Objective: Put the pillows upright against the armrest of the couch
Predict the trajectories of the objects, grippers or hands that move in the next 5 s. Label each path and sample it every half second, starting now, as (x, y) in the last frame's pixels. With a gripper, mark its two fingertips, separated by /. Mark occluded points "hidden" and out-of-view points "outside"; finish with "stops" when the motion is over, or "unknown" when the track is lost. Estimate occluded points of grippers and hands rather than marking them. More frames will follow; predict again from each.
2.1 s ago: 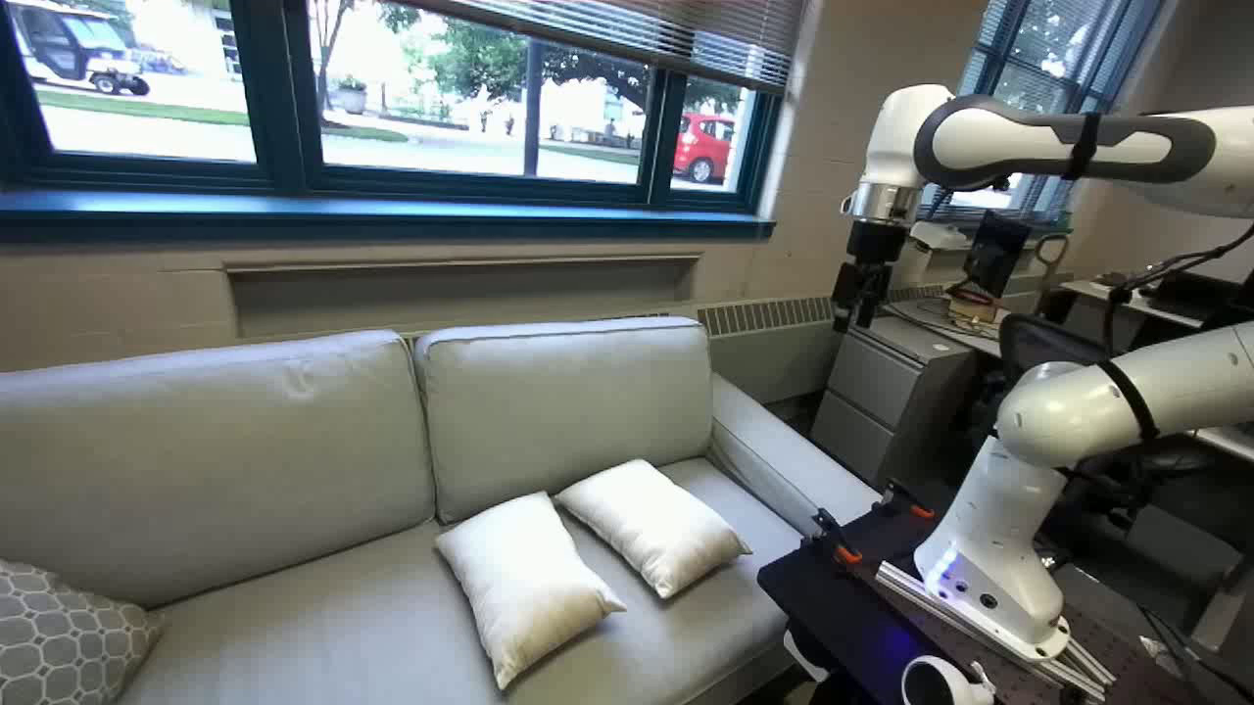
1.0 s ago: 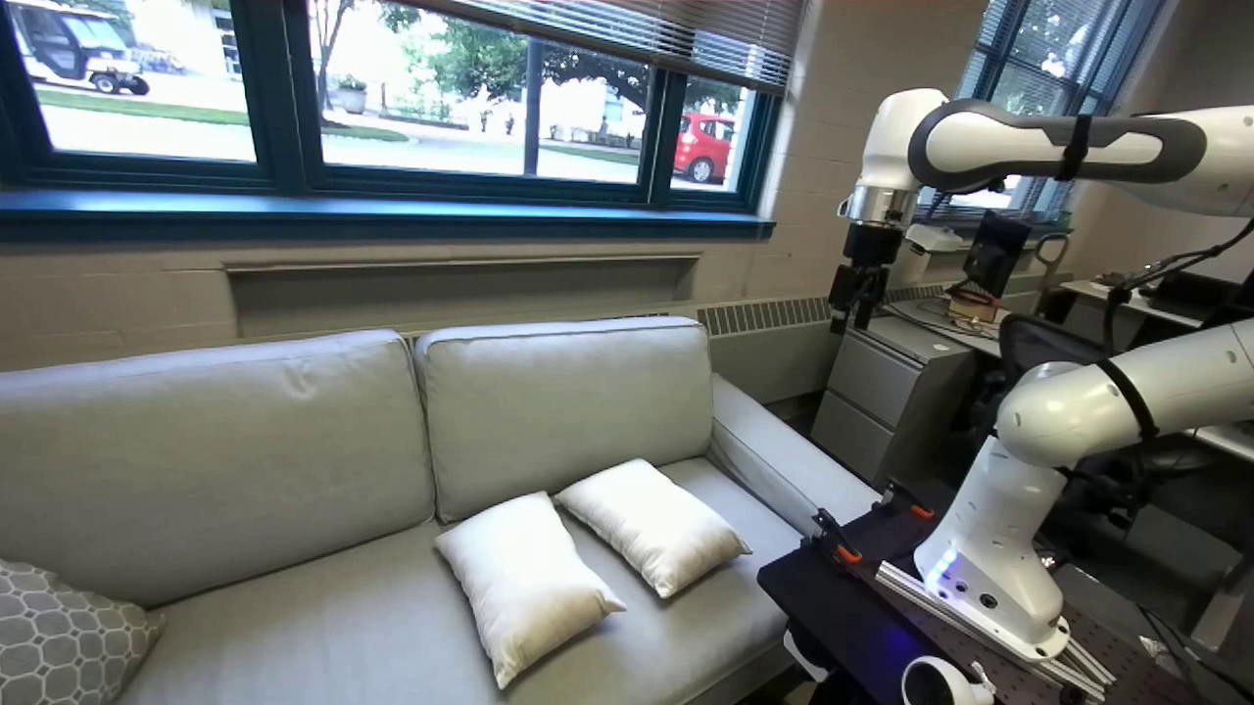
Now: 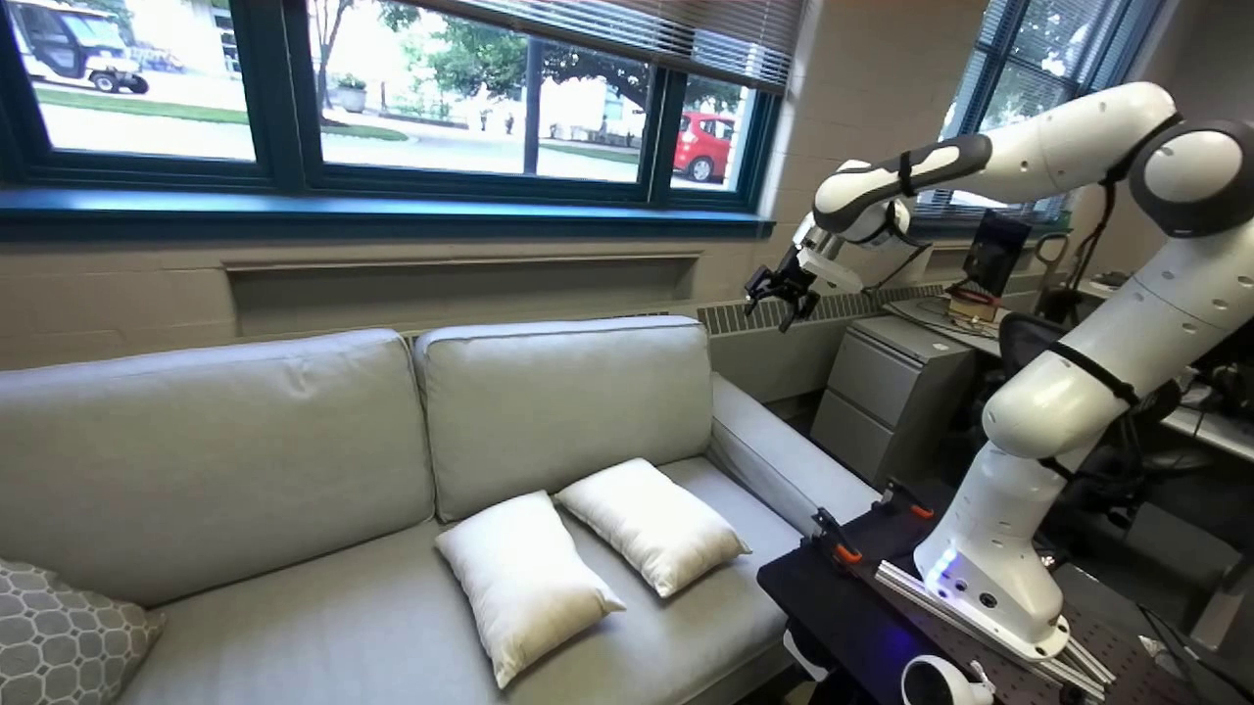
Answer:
gripper: (781, 330)/(748, 316) (755, 350)/(723, 335) (731, 386)/(700, 376) (730, 389)/(699, 379) (736, 385)/(705, 375) (734, 395)/(706, 385) (715, 427)/(690, 414) (704, 460)/(678, 445) (698, 473)/(671, 460) (698, 477)/(670, 466) (707, 498)/(680, 484)

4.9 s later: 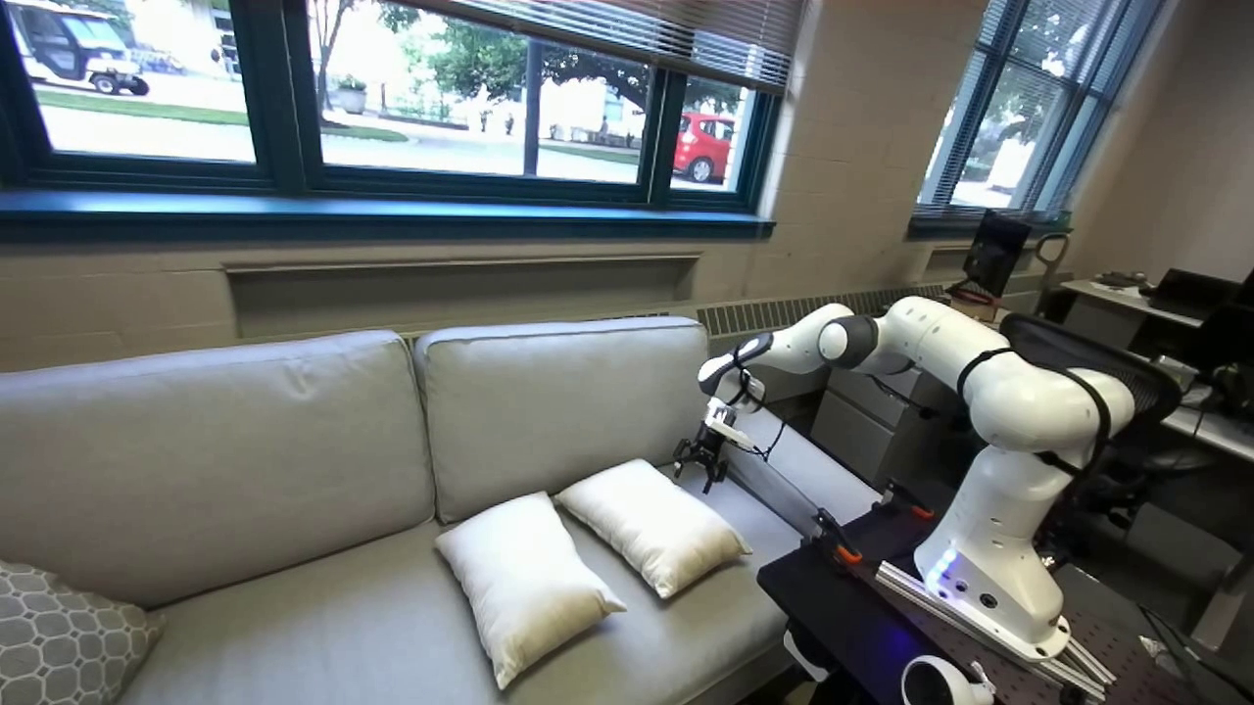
white pillow: (652, 525) (649, 529) (644, 533) (640, 532) (640, 529) (639, 527) (644, 522) (670, 504) (732, 475) (761, 459) (741, 457)
gripper: (704, 491)/(677, 478) (715, 531)/(687, 513) (701, 538)/(675, 514) (689, 537)/(676, 525) (678, 528)/(675, 527) (673, 518)/(670, 516) (679, 509)/(677, 507) (702, 478)/(700, 476) (756, 436)/(754, 434) (789, 411)/(787, 409) (785, 392)/(783, 390)

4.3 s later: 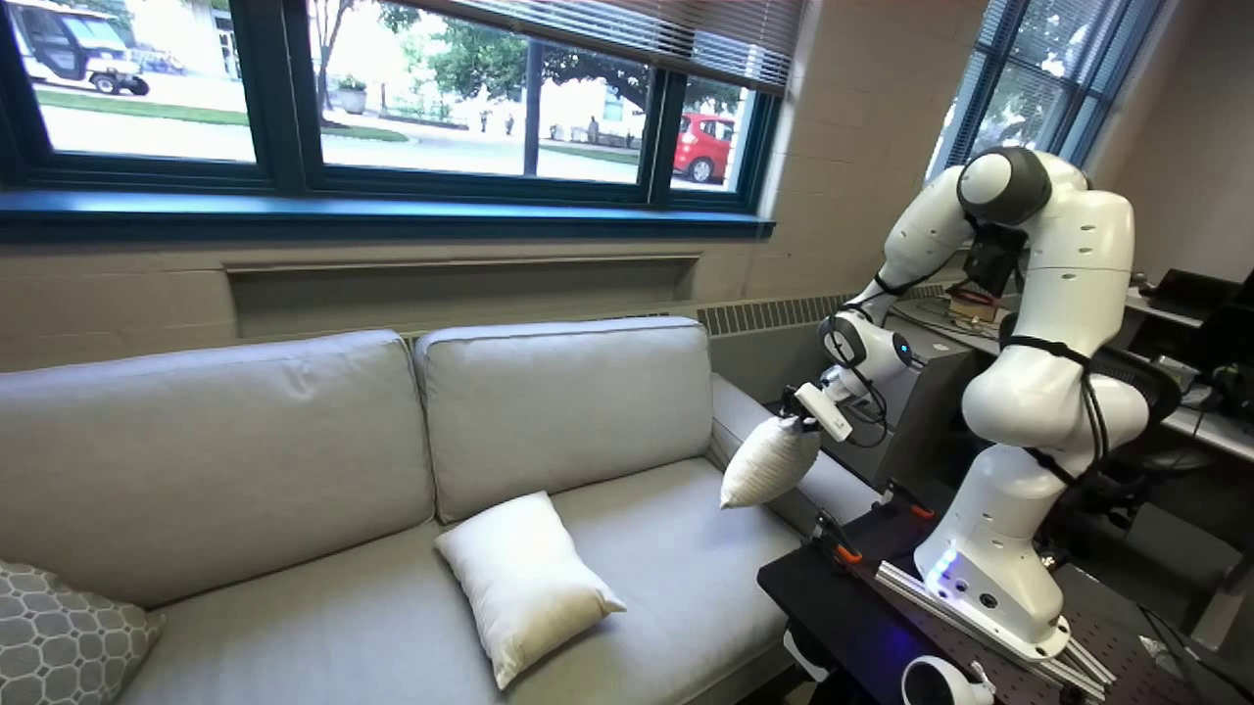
white pillow: (770, 460) (750, 458) (730, 456) (713, 454) (732, 445) (751, 415) (748, 433) (760, 461) (769, 475) stops
gripper: (779, 422)/(777, 420) (790, 400)/(788, 398) (767, 388)/(765, 386) (731, 412)/(728, 411) (752, 402)/(750, 402) (761, 375)/(758, 374) (760, 390)/(758, 390) (778, 442)/(776, 442) (803, 479)/(800, 478) (815, 480)/(800, 474) (831, 459)/(799, 446)

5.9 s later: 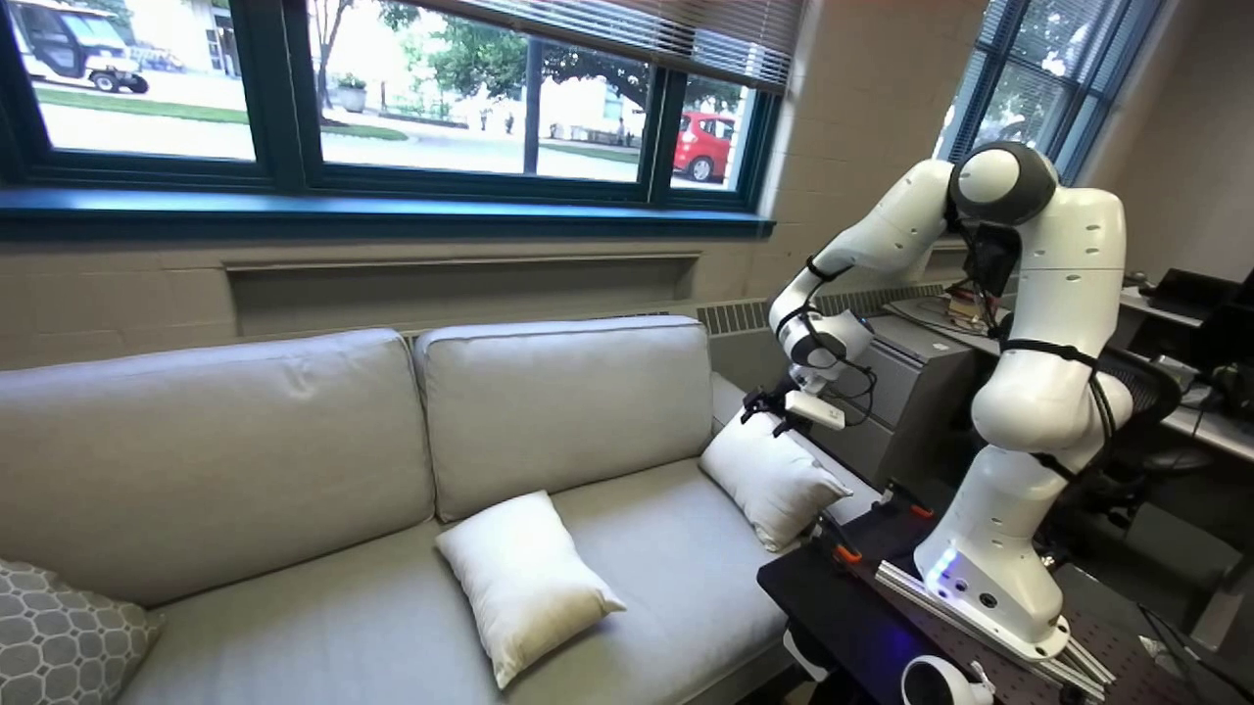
gripper: (772, 434)/(742, 422) (692, 482)/(665, 474) (673, 516)/(646, 511) (675, 514)/(647, 509) (689, 522)/(661, 518) (651, 499)/(622, 494) (599, 467)/(569, 461) (582, 462)/(552, 453) (569, 508)/(537, 499) (567, 530)/(533, 523) (581, 537)/(545, 529)

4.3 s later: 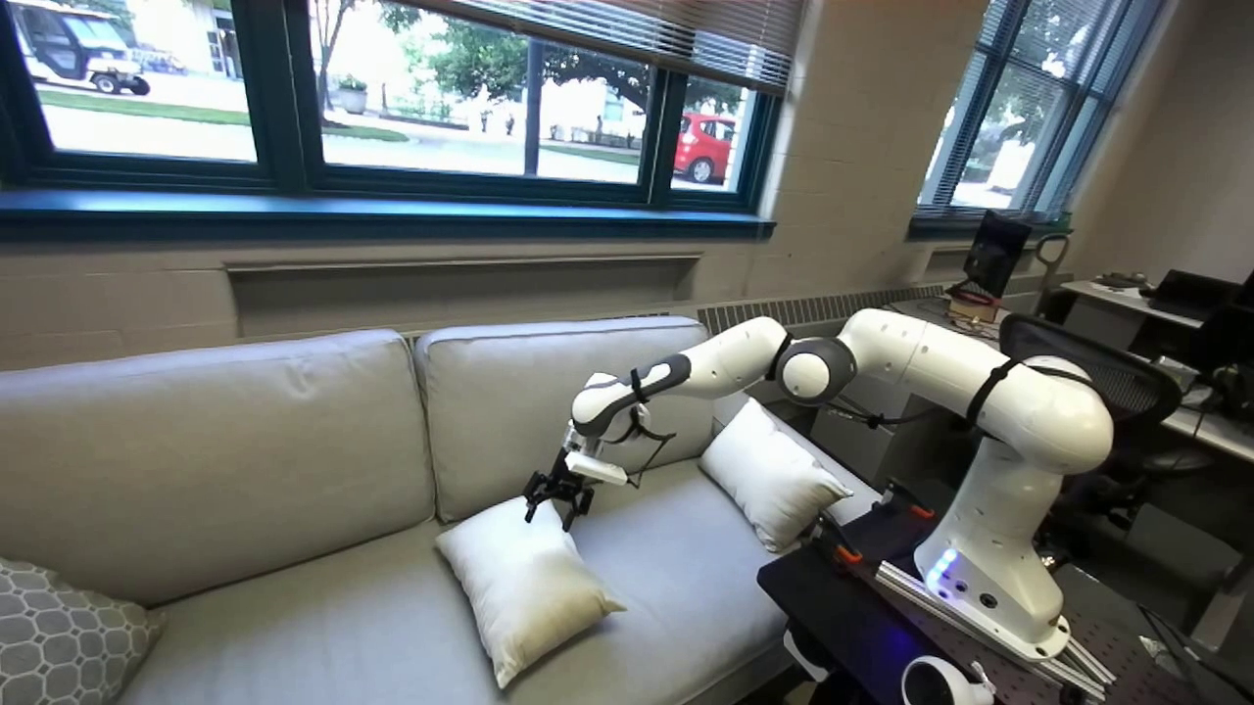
gripper: (564, 528)/(531, 521) (580, 536)/(545, 528) (577, 544)/(540, 534) (600, 561)/(563, 553) (601, 571)/(580, 566) (575, 561)/(574, 561) (551, 549)/(549, 548) (563, 551)/(546, 544) (600, 537)/(569, 531) (590, 553)/(558, 543) (581, 576)/(551, 556)

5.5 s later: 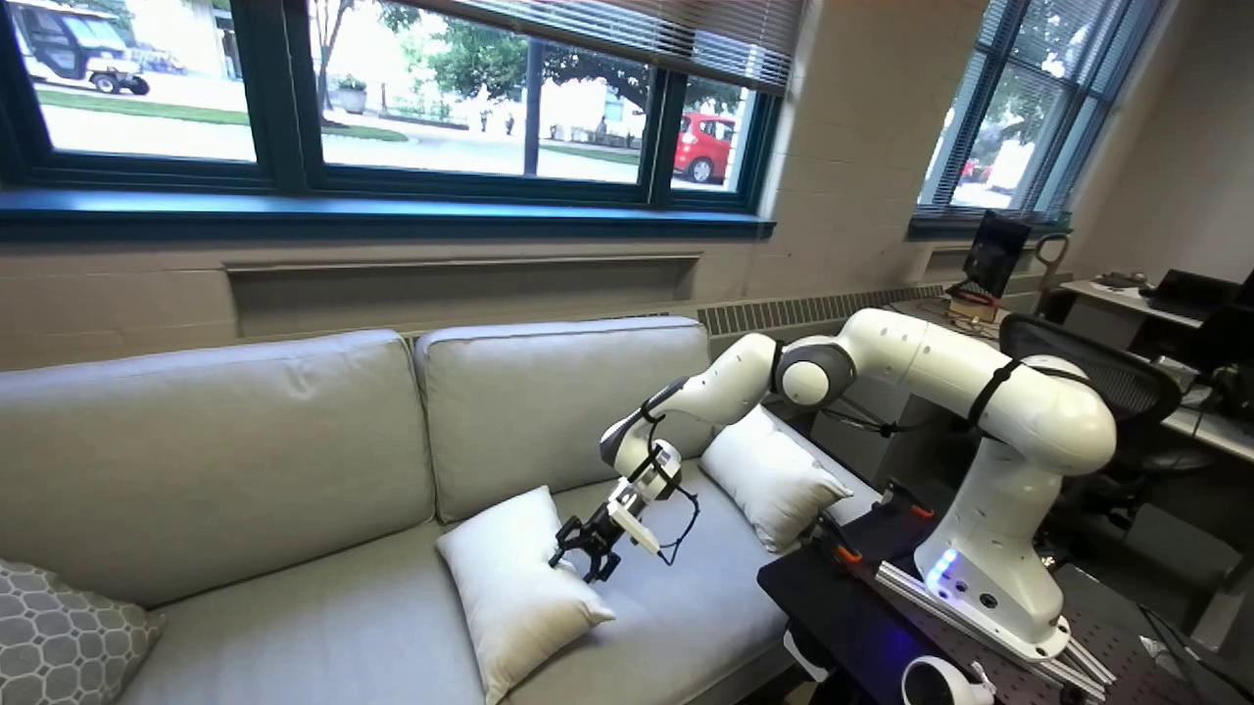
white pillow: (517, 587) (517, 587) (512, 575) (515, 550) (536, 541) (561, 555) stops
gripper: (579, 587)/(553, 564) (568, 586)/(557, 577) (556, 555)/(553, 554) (544, 509)/(542, 509) (581, 484)/(579, 483) (643, 435)/(642, 435) (625, 460)/(609, 458) (609, 483)/(579, 476) (590, 529)/(561, 527) (598, 570)/(567, 587) (639, 574)/(618, 606)

